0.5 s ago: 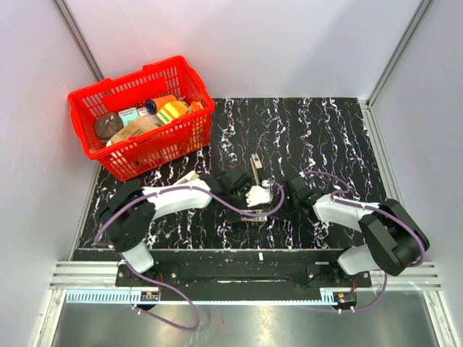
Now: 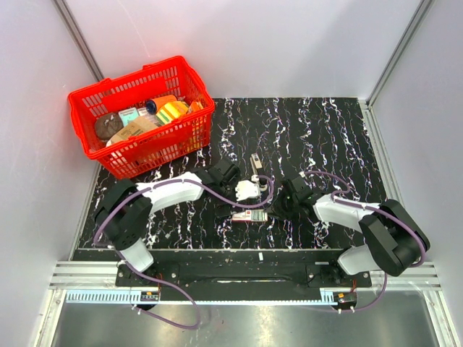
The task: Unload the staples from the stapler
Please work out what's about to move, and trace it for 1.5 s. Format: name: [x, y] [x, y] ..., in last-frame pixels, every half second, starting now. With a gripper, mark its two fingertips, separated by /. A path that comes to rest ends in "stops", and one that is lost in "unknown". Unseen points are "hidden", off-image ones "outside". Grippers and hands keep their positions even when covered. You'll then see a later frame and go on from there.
right gripper: [267, 211]/[270, 218] [264, 213]/[266, 218] [257, 210]/[259, 216] [250, 208]/[253, 215]

